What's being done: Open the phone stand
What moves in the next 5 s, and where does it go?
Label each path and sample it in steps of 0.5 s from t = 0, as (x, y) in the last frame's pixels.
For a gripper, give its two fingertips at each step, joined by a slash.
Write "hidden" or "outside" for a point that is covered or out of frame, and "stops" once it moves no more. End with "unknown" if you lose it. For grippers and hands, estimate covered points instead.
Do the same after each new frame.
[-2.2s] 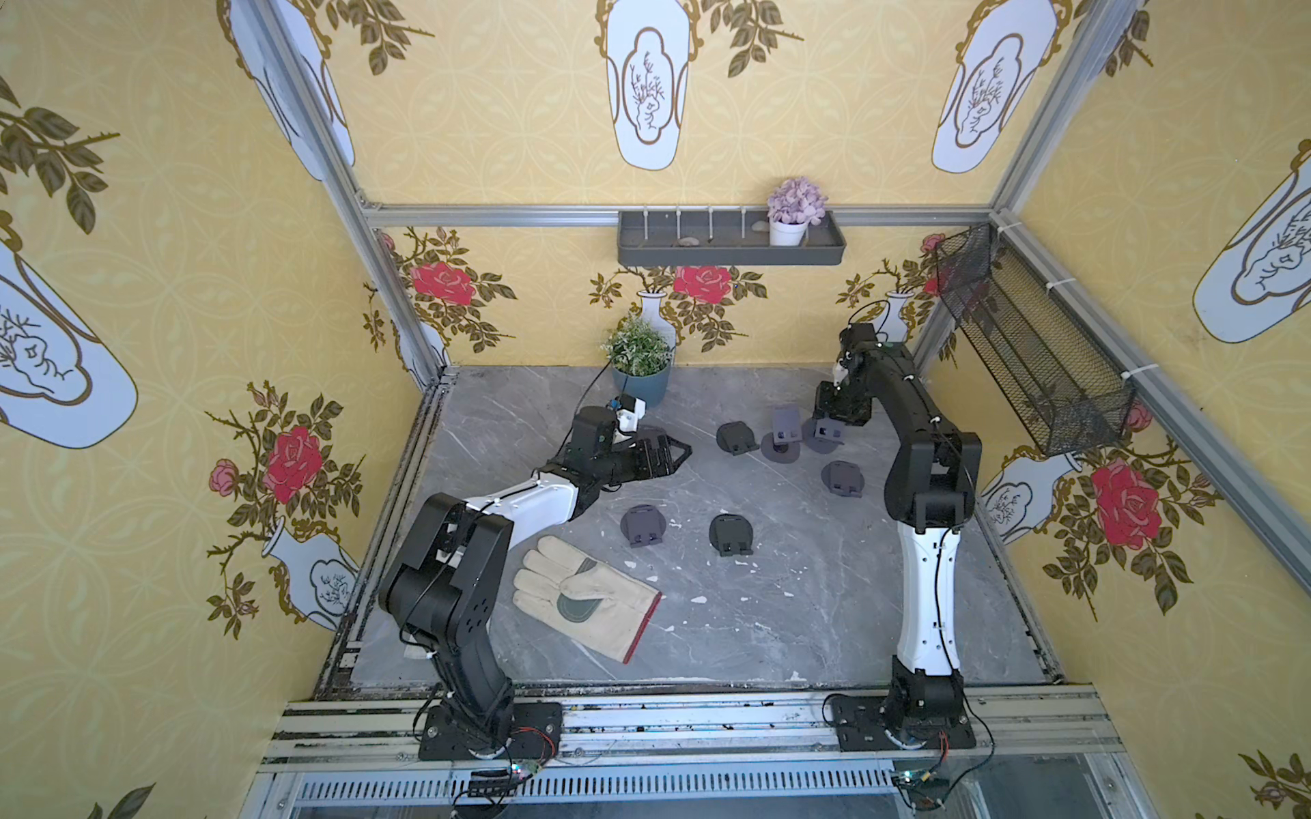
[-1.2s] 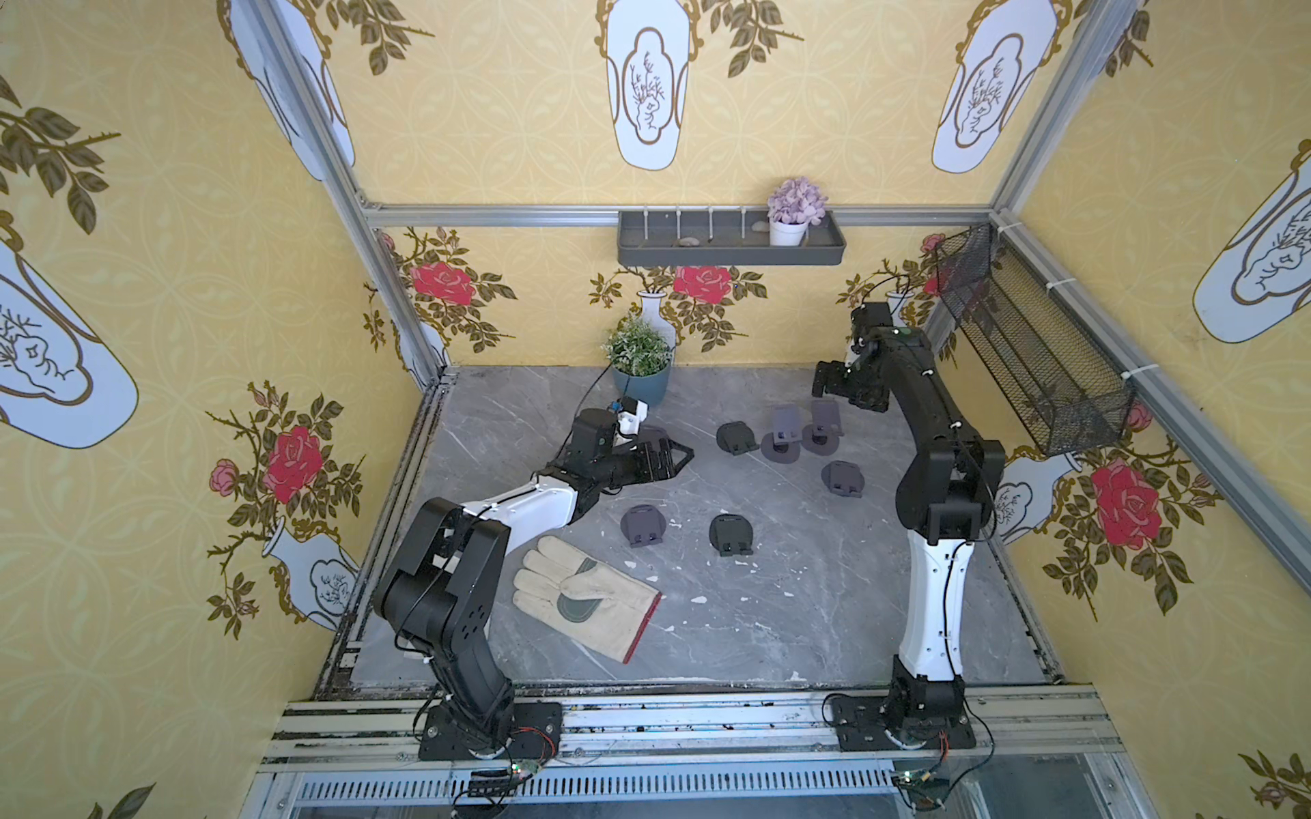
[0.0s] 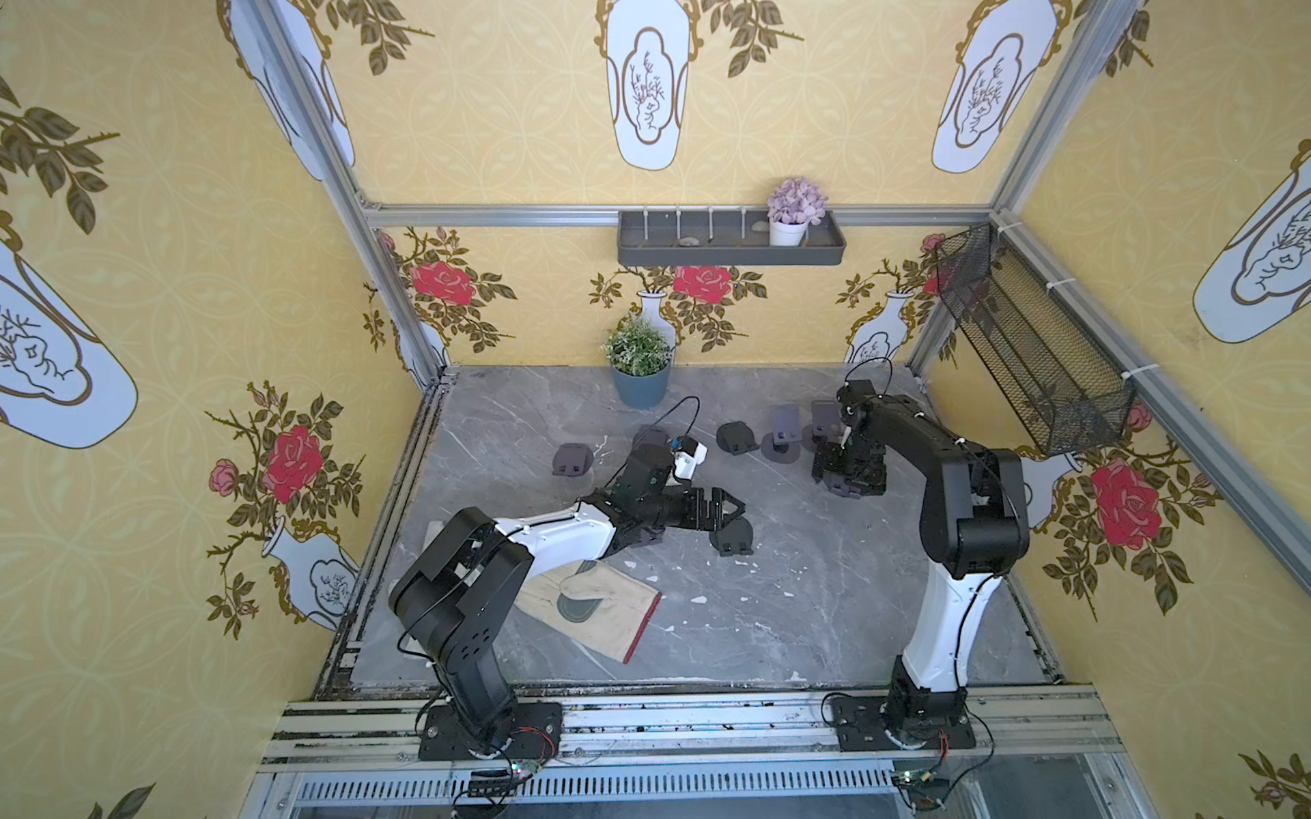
purple phone stand: (842, 479) (842, 479) (840, 475) (795, 469) (740, 469) (705, 464) (679, 461) (686, 461) (681, 464) (673, 466) (666, 465)
robot's left gripper: (708, 506)/(744, 509) (711, 503)/(746, 506) (711, 498)/(747, 502) (688, 487)/(723, 488) (677, 479)/(696, 477) (657, 468)/(675, 465) (645, 464)/(661, 460) (644, 461)/(661, 457) (645, 461)/(662, 457) (651, 462)/(662, 458) (658, 457)/(659, 457)
robot's right gripper: (819, 481)/(861, 493) (827, 486)/(856, 494) (826, 483)/(851, 490) (779, 478)/(806, 481) (728, 475)/(754, 475) (687, 474)/(712, 471) (670, 471)/(696, 466) (682, 468)/(708, 464) (674, 473)/(699, 468) (664, 477)/(688, 471) (659, 474)/(683, 468)

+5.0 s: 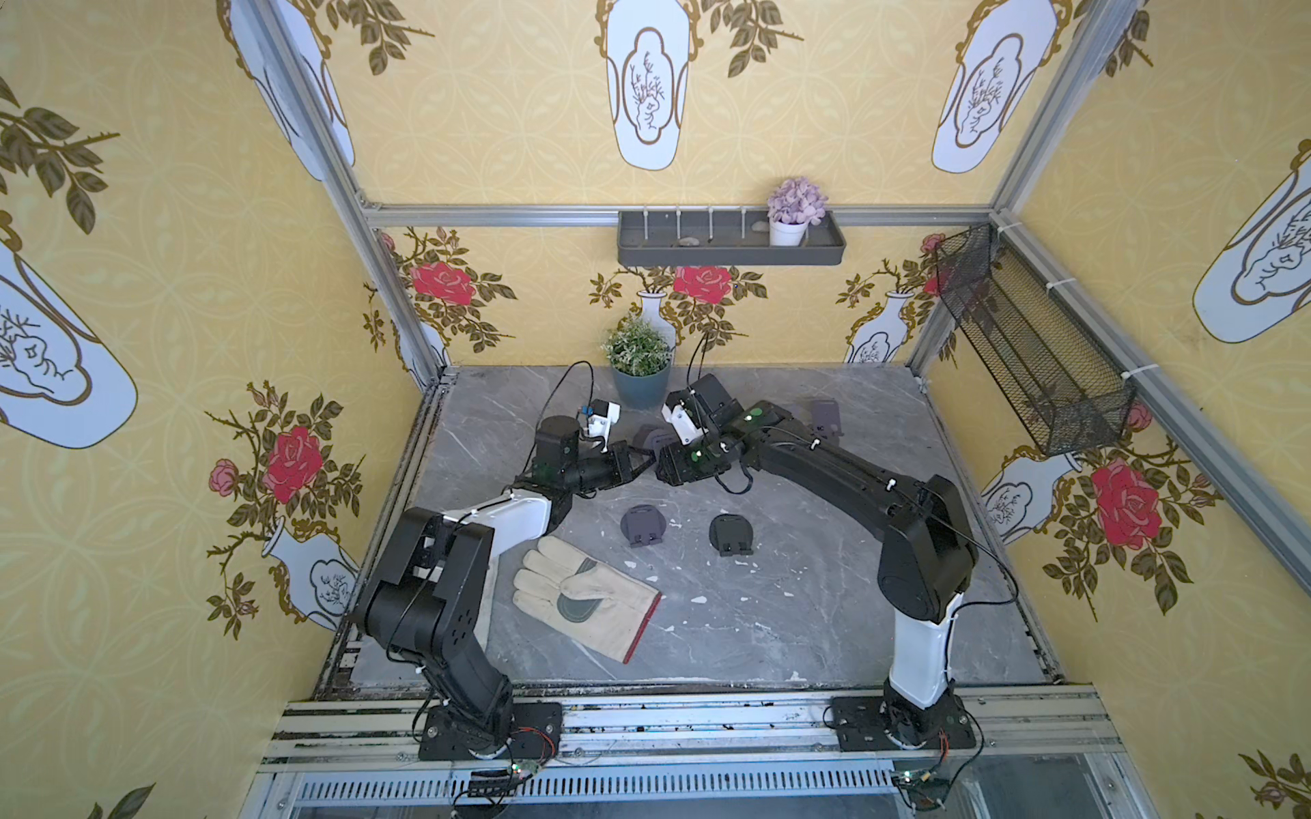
robot's left gripper: (658, 457)/(659, 457) (642, 457)/(643, 457) (639, 460)/(640, 460) (635, 465)/(636, 465) (642, 475)/(643, 475) (643, 475)/(644, 476) (643, 475)/(644, 475) (649, 470)/(650, 470) (646, 471)/(647, 471) (644, 471)/(645, 471) (635, 481)/(635, 481)
robot's right gripper: (659, 474)/(683, 468) (658, 474)/(680, 469) (662, 477)/(683, 471) (654, 474)/(692, 467) (645, 457)/(682, 451) (641, 465)/(672, 459) (645, 462)/(665, 458) (655, 451)/(678, 446) (665, 448)/(689, 442) (660, 449)/(684, 443) (644, 458)/(684, 450)

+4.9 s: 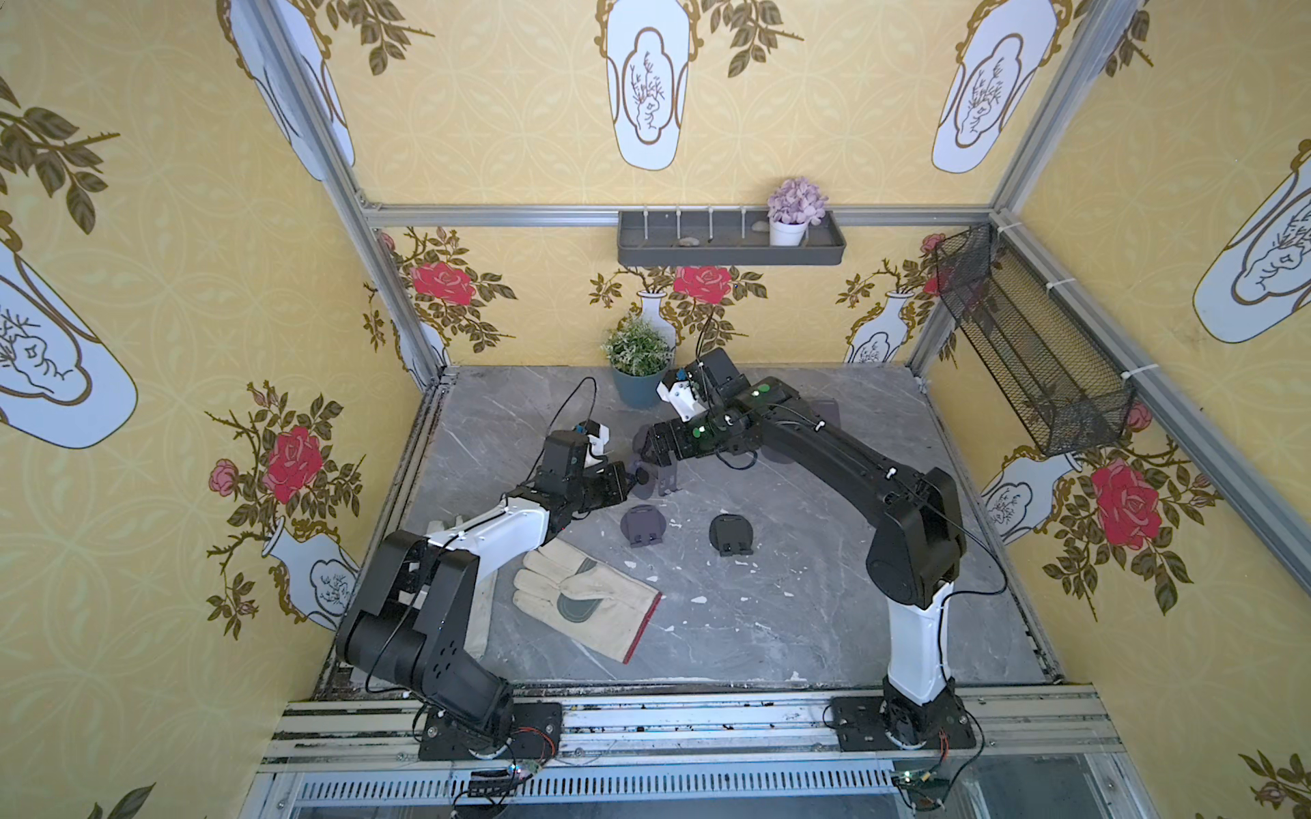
purple phone stand: (653, 473) (664, 468) (669, 465) (688, 457) (712, 463) (755, 469) (802, 475) (839, 479) stops
robot's left gripper: (634, 480)/(635, 480) (647, 477)/(648, 477) (654, 473)/(655, 473) (638, 470)/(667, 460) (643, 471)/(673, 463) (666, 469)/(696, 463) (676, 467)/(707, 462) (677, 471)/(709, 468) (676, 475)/(708, 471) (675, 480)/(707, 475) (672, 485)/(704, 480)
robot's right gripper: (643, 457)/(684, 448) (647, 465)/(686, 458) (654, 461)/(677, 457) (670, 454)/(694, 450) (691, 455)/(716, 452) (746, 463)/(772, 464) (795, 468)/(823, 473) (825, 472)/(853, 478) (823, 476)/(849, 482) (813, 466)/(859, 476) (816, 436)/(864, 446)

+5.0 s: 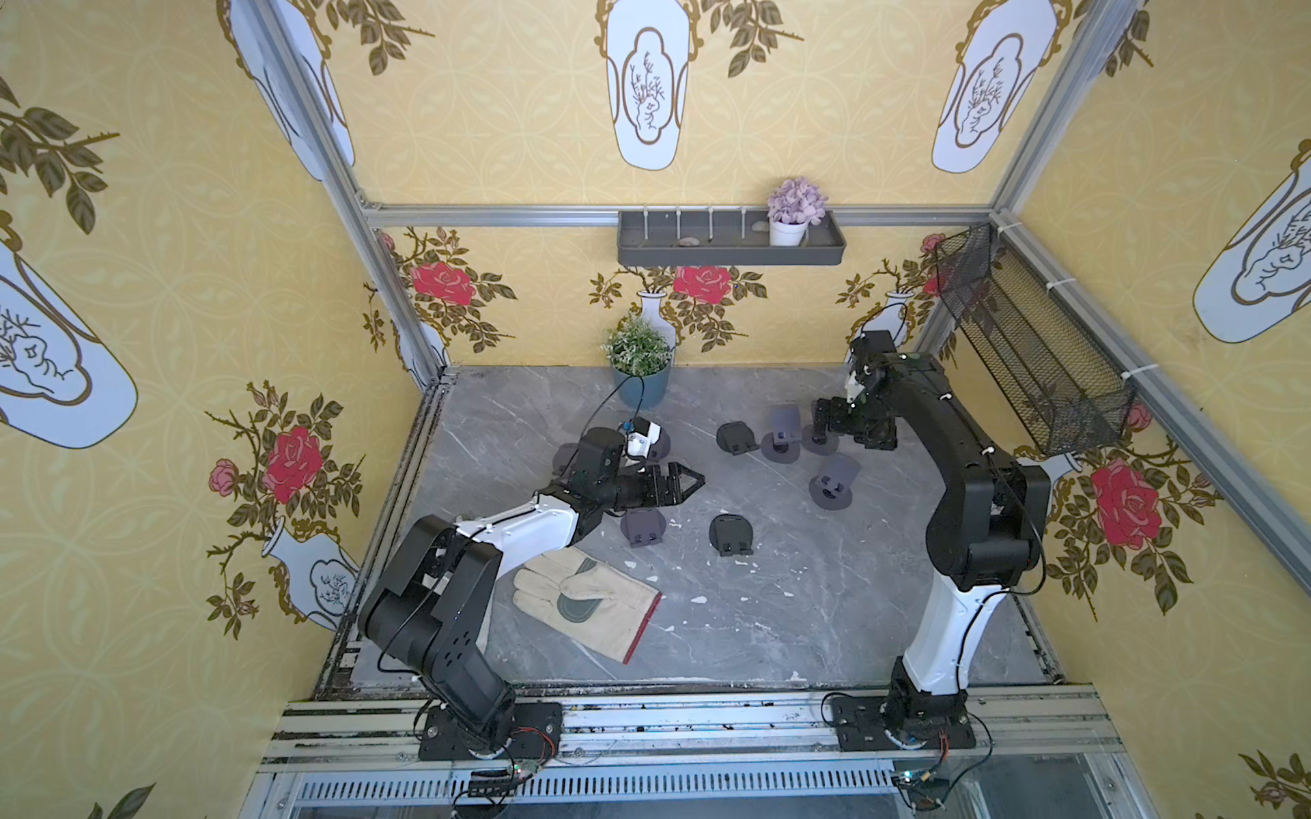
black phone stand: (735, 436) (735, 436) (735, 436) (735, 436) (735, 436) (735, 436) (736, 434) (735, 433) (722, 439) (699, 453) (684, 457)
robot's left gripper: (672, 485)/(704, 480) (665, 480)/(698, 477) (653, 480)/(689, 477) (647, 485)/(683, 479) (641, 489)/(676, 482) (644, 485)/(678, 478) (643, 484)/(676, 477) (641, 480)/(675, 473) (645, 468)/(676, 459) (658, 463)/(673, 456) (659, 466)/(671, 460)
robot's right gripper: (816, 436)/(864, 446) (761, 411)/(809, 414) (714, 413)/(758, 410) (710, 429)/(753, 423) (716, 447)/(758, 441) (720, 454)/(762, 448) (731, 450)/(751, 448) (731, 445)/(755, 443) (718, 456)/(743, 454) (697, 470)/(723, 466) (681, 473)/(707, 468)

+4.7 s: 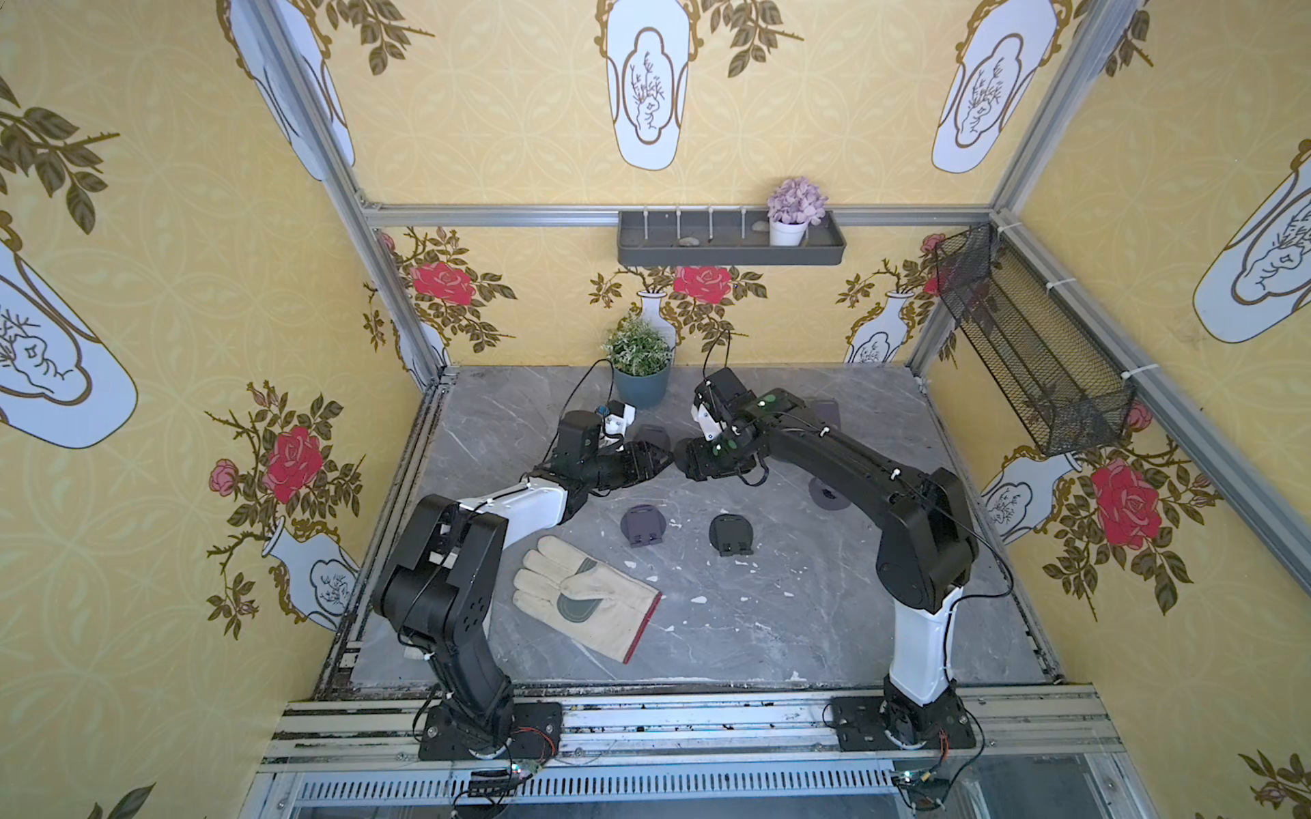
black phone stand: (690, 457) (680, 458) (670, 459) (665, 460) (660, 458) (657, 452) (654, 454) (655, 459) (657, 464) stops
robot's left gripper: (660, 462)/(674, 456) (658, 465)/(670, 459) (666, 462)/(667, 461) (658, 463)/(659, 463) (649, 462)/(650, 462) (646, 460)/(647, 460) (639, 466)/(640, 466) stops
robot's right gripper: (689, 474)/(715, 469) (673, 476)/(698, 470) (663, 469)/(689, 462) (662, 472)/(687, 467) (664, 469)/(687, 465) (668, 464)/(690, 460) (660, 459)/(700, 452) (647, 453)/(685, 447) (641, 455)/(673, 450) (645, 456)/(664, 454) (652, 444)/(672, 442)

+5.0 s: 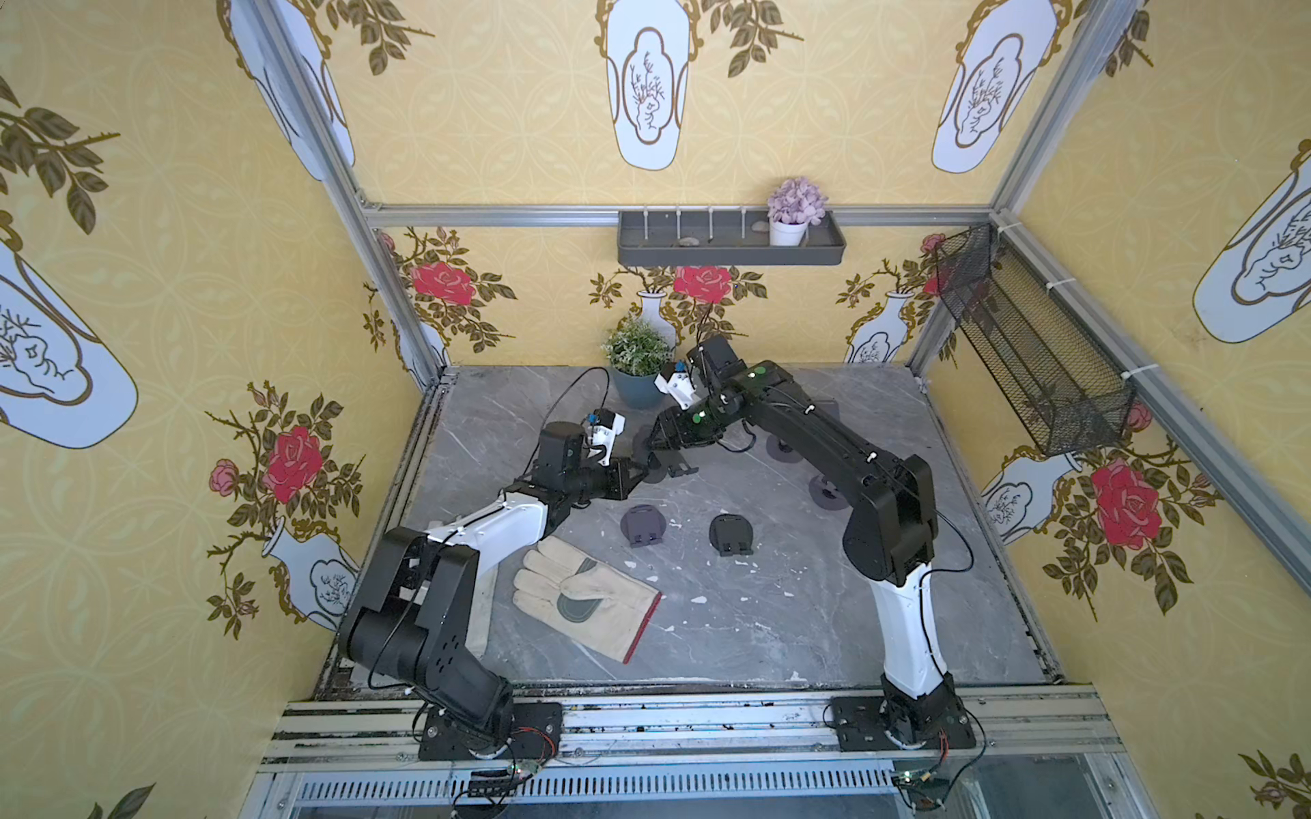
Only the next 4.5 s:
black phone stand: (666, 461) (664, 457) (664, 459) (662, 462) (652, 464) (649, 463) (657, 458) (664, 453) (701, 446) (744, 468)
robot's right gripper: (652, 444)/(672, 442) (662, 435)/(684, 431) (670, 438)/(692, 434) (673, 443)/(695, 439) (664, 455)/(705, 449) (653, 462)/(692, 456) (649, 457)/(684, 448) (654, 452)/(679, 446) (691, 440)/(717, 435) (740, 467)/(768, 464)

